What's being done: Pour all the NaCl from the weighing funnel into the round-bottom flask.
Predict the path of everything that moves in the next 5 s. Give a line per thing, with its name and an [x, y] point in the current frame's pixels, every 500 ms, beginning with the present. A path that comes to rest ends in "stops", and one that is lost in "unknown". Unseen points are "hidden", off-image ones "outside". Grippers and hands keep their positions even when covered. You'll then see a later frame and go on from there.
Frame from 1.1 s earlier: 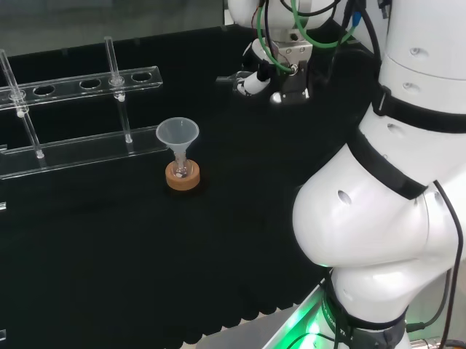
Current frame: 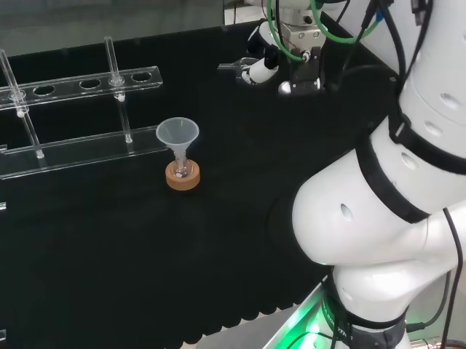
clear glass weighing funnel: [242, 67] [230, 80] [221, 93] [217, 105] [213, 111] [208, 114] [205, 114] [203, 113] [200, 113] stops
robot's hand: [250, 72] [237, 86] [230, 100] [226, 111] [222, 117] [218, 118] [216, 117] [216, 116] [212, 114] [208, 113] [208, 113]

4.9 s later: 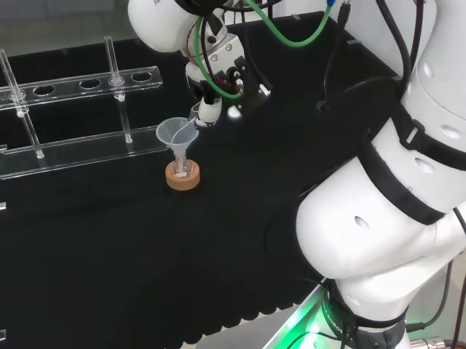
clear glass weighing funnel: [197, 113] [197, 114] [197, 114] [197, 113] [197, 112] [197, 112] [196, 112] [195, 112] [199, 108] [204, 102] [209, 96]
robot's hand: [207, 114] [209, 113] [209, 113] [209, 112] [208, 110] [209, 108] [208, 108] [207, 108] [209, 108] [212, 107] [217, 101]

